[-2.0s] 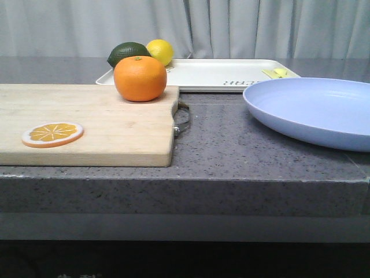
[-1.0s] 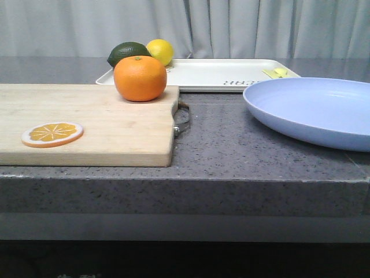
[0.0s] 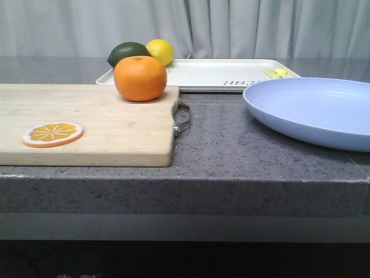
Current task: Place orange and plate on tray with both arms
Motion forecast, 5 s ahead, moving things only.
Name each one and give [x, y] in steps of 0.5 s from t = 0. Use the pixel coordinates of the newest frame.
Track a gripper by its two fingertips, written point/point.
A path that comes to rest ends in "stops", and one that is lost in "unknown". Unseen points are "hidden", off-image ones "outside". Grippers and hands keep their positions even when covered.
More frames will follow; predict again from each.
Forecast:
orange: [140, 78] [140, 78] [140, 78] [140, 78] [140, 78] [140, 80] [139, 81] [149, 54] [258, 75] [321, 96] [327, 100]
left black gripper: outside outside outside outside [96, 27]/[153, 38] [105, 49]/[160, 65] [113, 72]/[166, 93] [126, 53]/[180, 74] [233, 74]/[292, 99] [293, 84]/[360, 108] outside

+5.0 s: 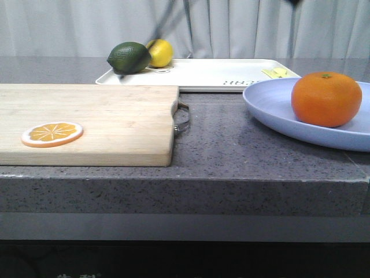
orange: [327, 100] [327, 100] [327, 100] [327, 100] [327, 100] [327, 100] [324, 99] [316, 98] [302, 82] [241, 39] [200, 30]
light blue plate: [342, 114] [342, 114] [342, 114] [342, 114] [342, 114] [342, 114] [340, 113] [332, 112] [317, 97] [257, 53] [212, 41]
right black gripper: outside outside outside outside outside outside outside outside outside [310, 49]/[319, 59] [265, 44]/[268, 56]

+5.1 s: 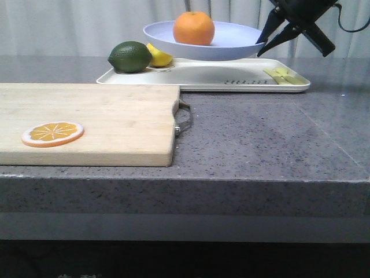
orange: [194, 30] [200, 55] [193, 59] stops
light blue plate: [205, 41] [212, 63] [212, 68] stops
right black gripper: [256, 43]/[258, 56] [257, 65]/[260, 75] [248, 60]/[265, 74] [277, 27]/[305, 40] outside outside outside outside outside outside outside

